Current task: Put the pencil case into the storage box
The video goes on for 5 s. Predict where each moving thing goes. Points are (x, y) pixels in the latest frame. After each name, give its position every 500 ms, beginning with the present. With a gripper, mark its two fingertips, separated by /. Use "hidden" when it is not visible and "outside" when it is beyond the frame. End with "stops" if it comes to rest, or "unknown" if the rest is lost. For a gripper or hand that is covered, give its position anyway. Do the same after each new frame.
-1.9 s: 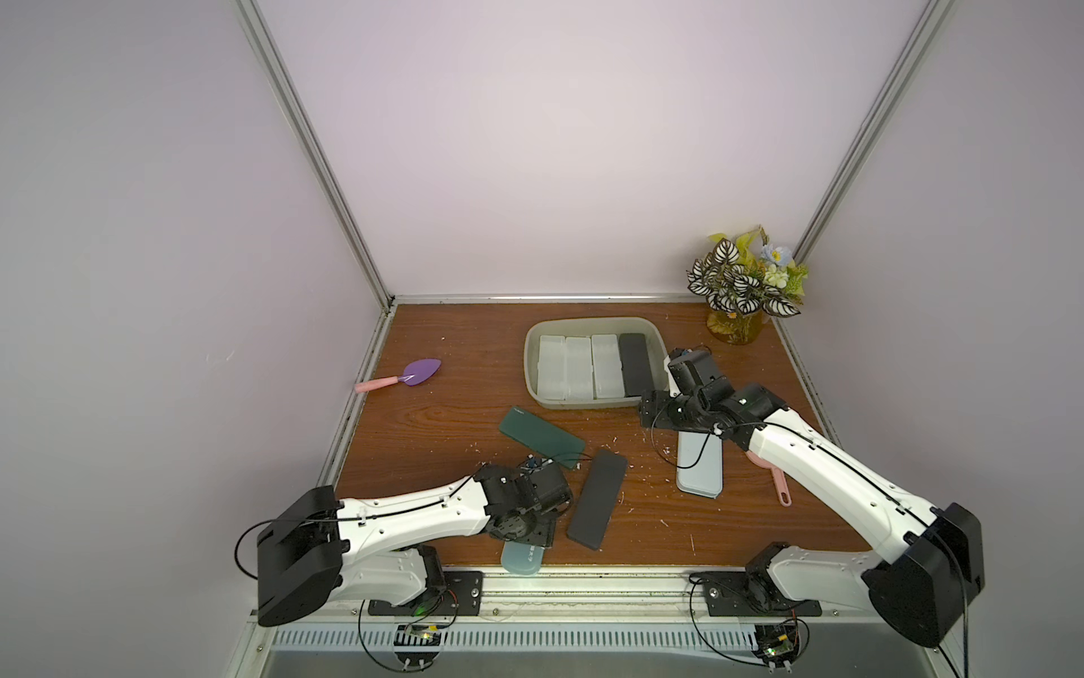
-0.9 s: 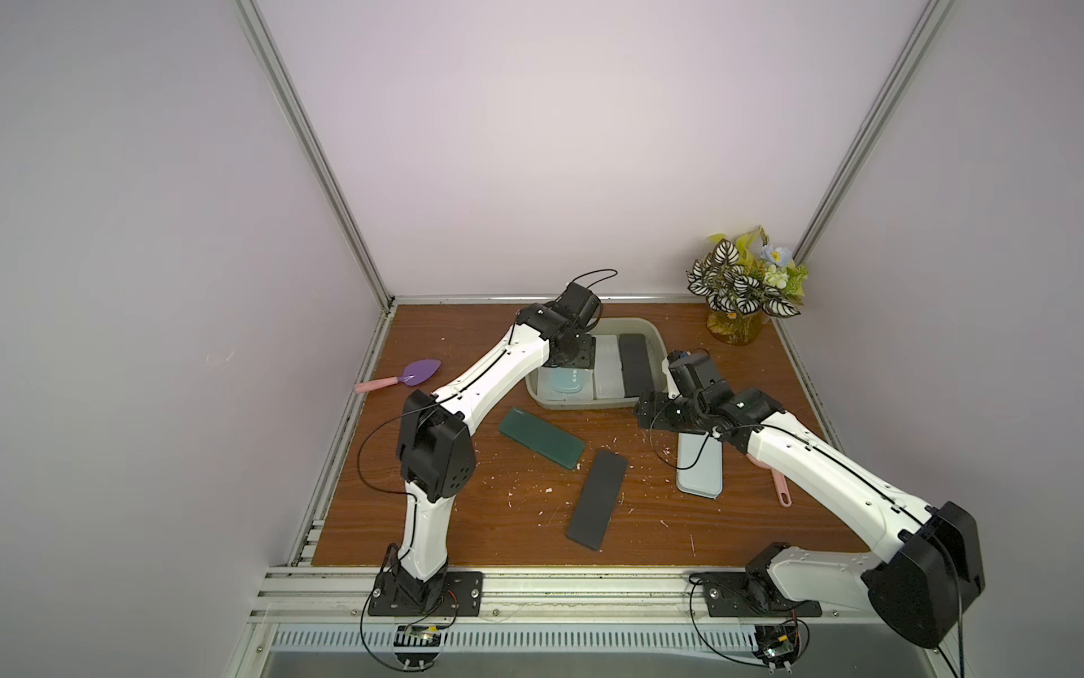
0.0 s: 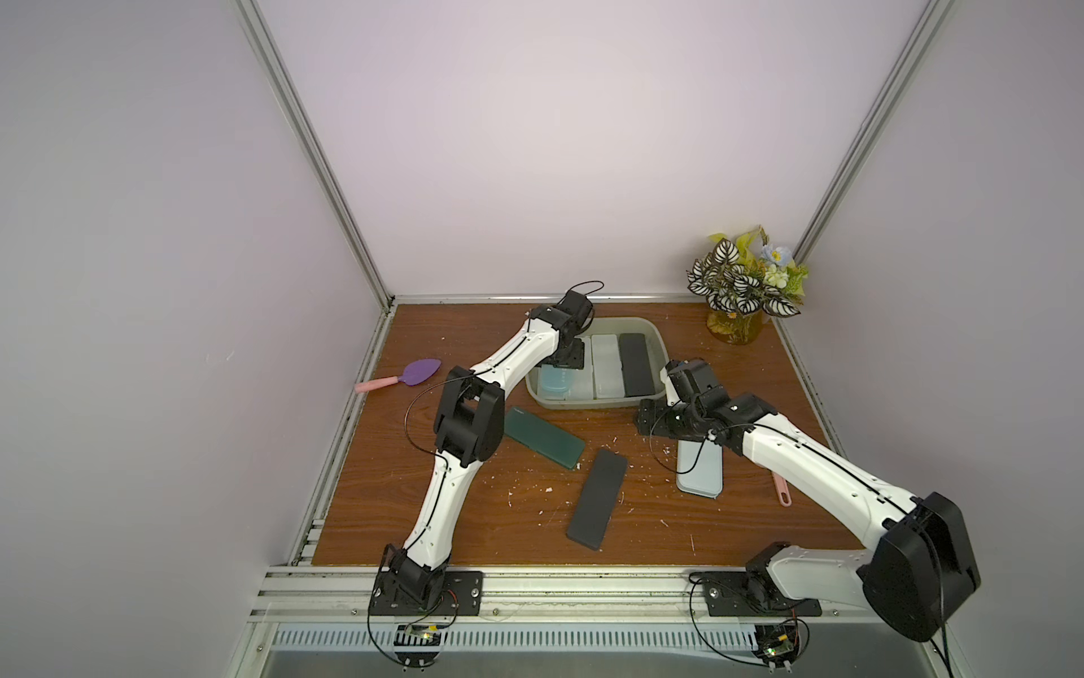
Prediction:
dark grey pencil case: (596, 498) (596, 498) (596, 498) (596, 498) (596, 498) (598, 498) (602, 498) (607, 495) (624, 428) (642, 342) (634, 341)
robot's left gripper: (545, 361)/(572, 361) (535, 368)/(565, 368) (532, 364)/(567, 363) (507, 334)/(551, 328) (470, 388)/(514, 382) (463, 395)/(508, 388) (461, 397)/(506, 389) (462, 397)/(506, 389) (464, 401)/(508, 395) (466, 406)/(510, 399) (468, 410)/(511, 403)
robot's right gripper: (635, 418)/(668, 422) (636, 419)/(670, 424) (637, 420)/(671, 424) (618, 443)/(652, 447) (591, 488)/(630, 497) (571, 495)/(612, 505) (570, 501)/(611, 512) (589, 501)/(621, 510) (599, 455)/(631, 454) (623, 332)/(653, 332) (619, 345)/(646, 342)

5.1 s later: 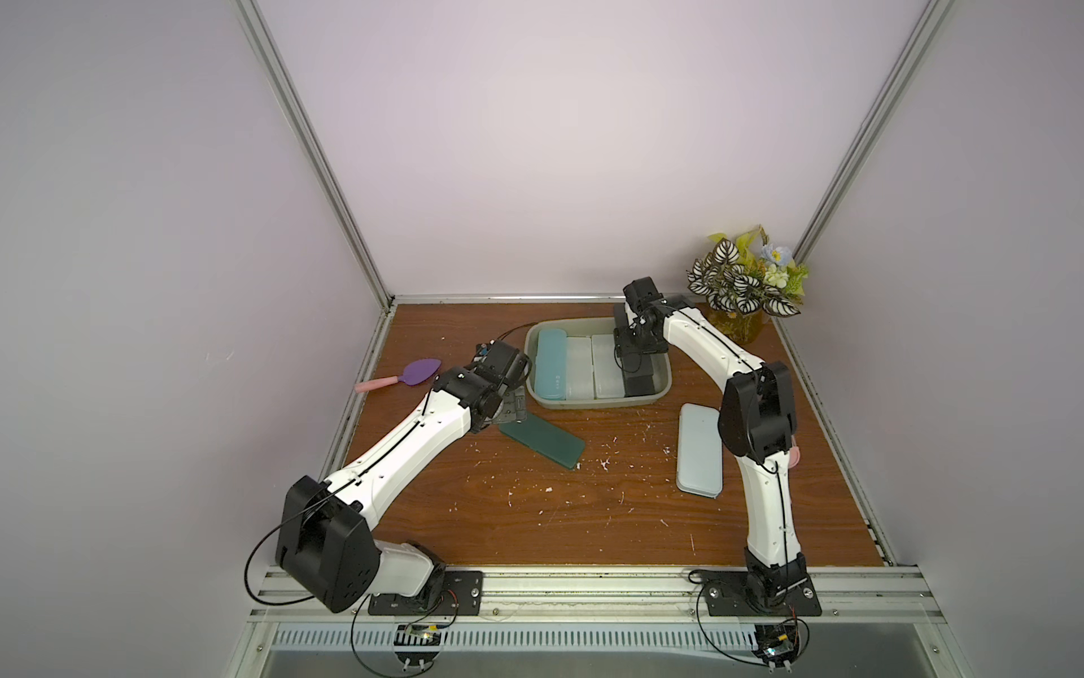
robot's left gripper: (468, 410)/(512, 403) (468, 411)/(511, 405) (467, 411)/(511, 405) (467, 413)/(511, 407) (467, 416)/(510, 410) (467, 416)/(510, 409) (467, 422)/(510, 415) (486, 444)/(528, 434) (512, 451)/(550, 436) (537, 454)/(573, 436) (547, 454)/(582, 435)
robot's right gripper: (620, 348)/(646, 346) (626, 355)/(652, 353) (627, 358)/(654, 357) (627, 359)/(657, 358) (629, 364)/(656, 363) (627, 367)/(659, 366) (631, 322)/(665, 322) (645, 367)/(679, 368) (651, 378)/(685, 380) stops

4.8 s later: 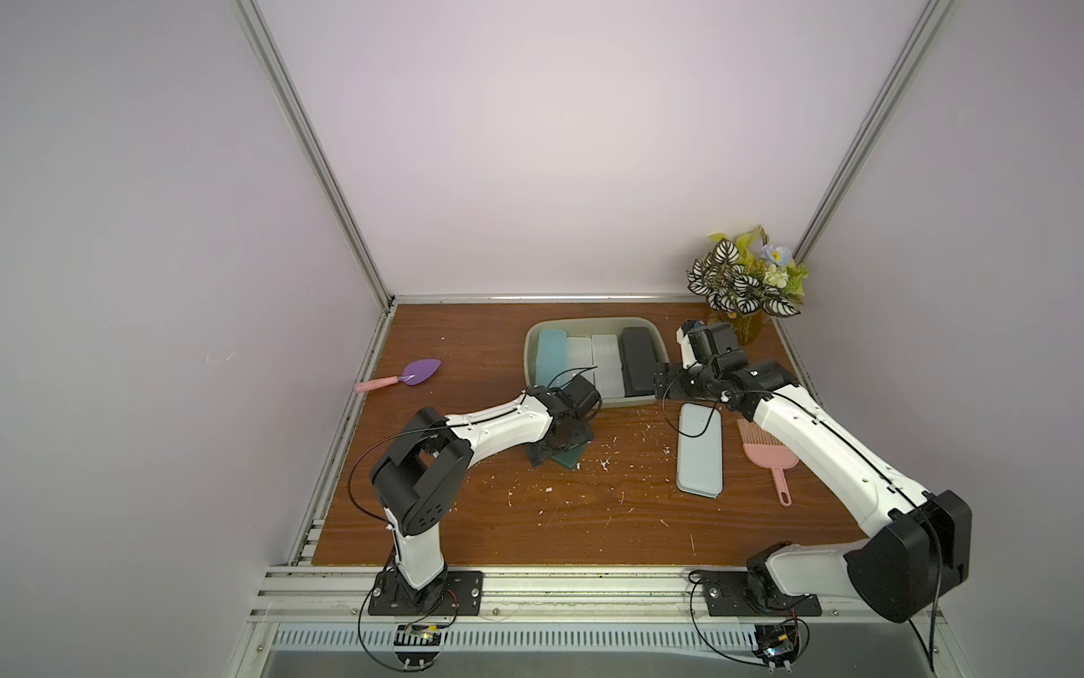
robot's left gripper: (544, 455)/(579, 436) (549, 453)/(584, 434) (550, 454)/(585, 434) (551, 455)/(586, 435) (554, 455)/(588, 432) (551, 463)/(584, 441) (527, 477)/(562, 461) (510, 468)/(551, 455) (541, 454)/(578, 436) (552, 458)/(588, 440) (537, 479)/(574, 462)

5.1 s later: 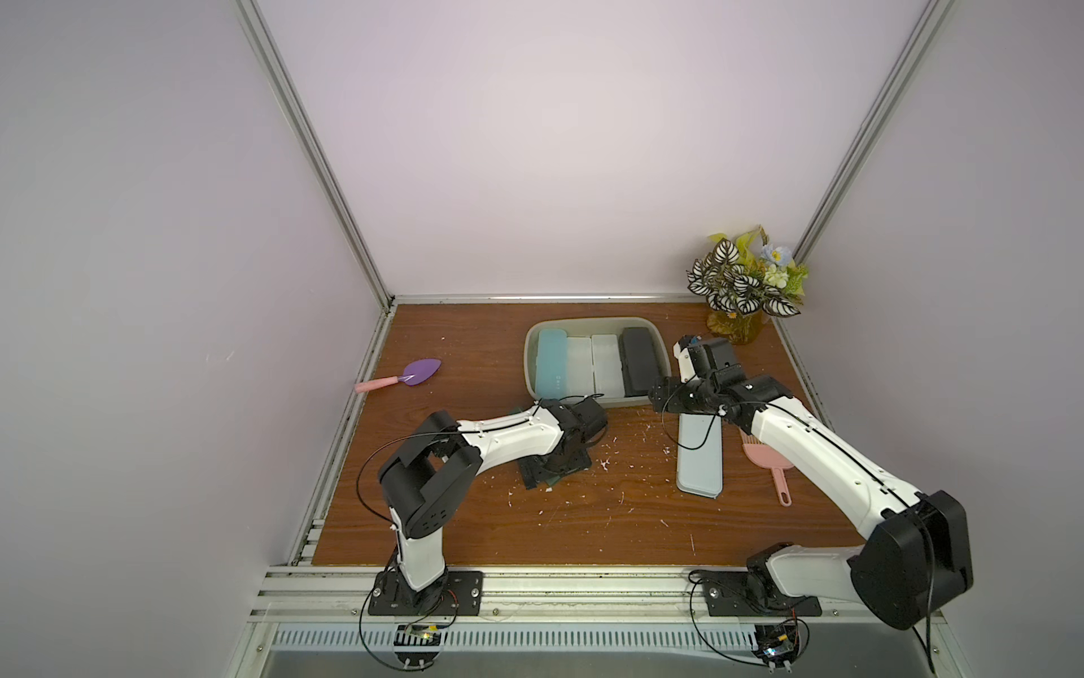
dark green pencil case: (539, 446) (522, 454) (522, 454) (522, 454) (522, 454) (522, 453) (532, 415) (584, 348) (583, 352) (580, 363) (576, 364)
robot's left gripper: (534, 480)/(571, 464) (505, 489)/(545, 472) (513, 477)/(551, 467) (505, 485)/(539, 476) (513, 481)/(541, 474) (515, 483)/(542, 476) (518, 445)/(547, 438) (574, 370)/(601, 369) (571, 373)/(595, 371) (570, 383)/(595, 382) (562, 382)/(593, 379)

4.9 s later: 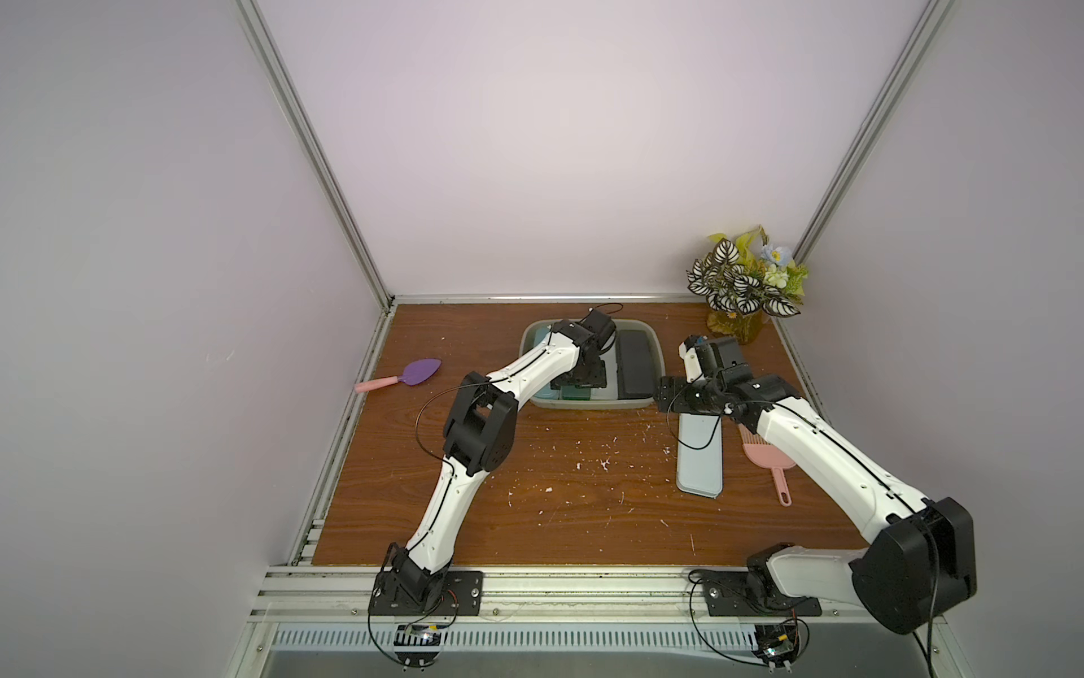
pale blue pencil case: (700, 449) (700, 449) (700, 449) (700, 449) (700, 449) (679, 459) (654, 473) (642, 480) (634, 481) (624, 481) (614, 450)
robot's left gripper: (562, 384)/(593, 382) (584, 355)/(595, 353) (596, 372)/(602, 371) (587, 367)/(609, 365) (581, 366)/(609, 364) (548, 391)/(577, 390) (537, 412)/(566, 409) (550, 479)/(576, 471) (595, 479)/(616, 469) (608, 484)/(624, 475) (606, 490)/(616, 485)
robot's right gripper: (655, 393)/(689, 396) (655, 393)/(689, 396) (658, 393)/(692, 397) (683, 409)/(719, 421) (684, 432)/(721, 449) (665, 448)/(698, 460) (630, 479)/(663, 481) (641, 481)/(672, 485) (630, 483)/(652, 487) (627, 491)/(642, 496) (624, 488)/(638, 492)

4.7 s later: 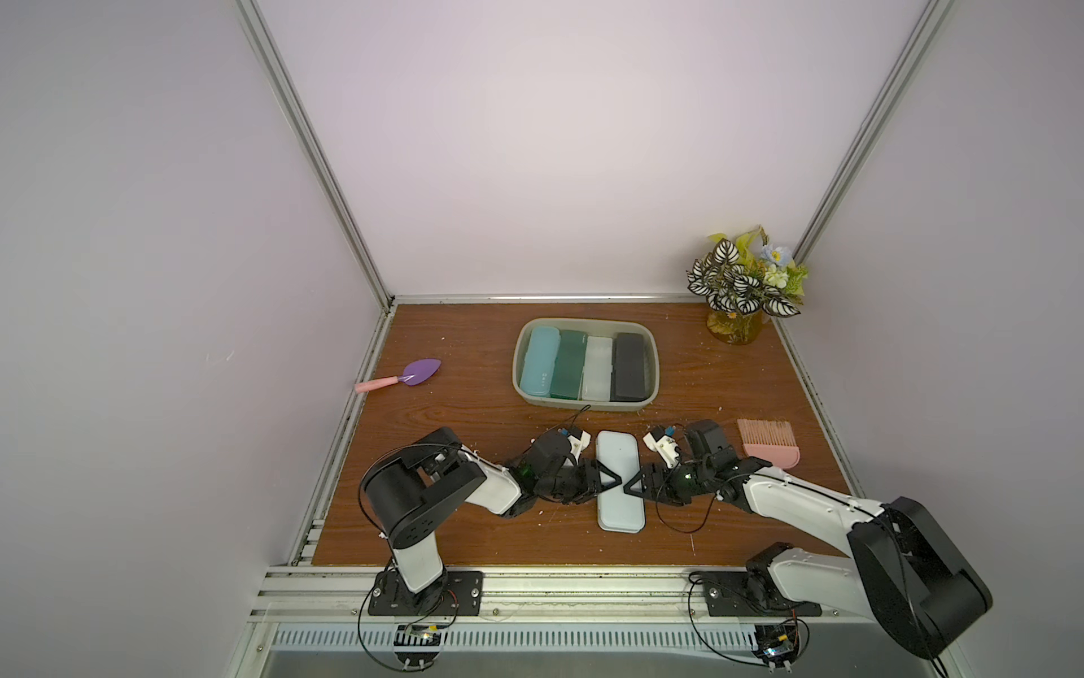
pale blue pencil case: (620, 481) (609, 423) (598, 364) (596, 345) (600, 349) (602, 352) stops
robot's left gripper: (608, 489)/(620, 482) (603, 479)/(612, 476) (583, 385)/(592, 382) (594, 346)/(603, 343) (595, 350)/(603, 347) (597, 354)/(608, 350) (585, 358)/(611, 352) (577, 341)/(602, 336) (585, 345)/(601, 341) stops
robot's right gripper: (625, 489)/(638, 494) (625, 479)/(641, 483) (635, 461)/(653, 465) (641, 453)/(659, 458) stops

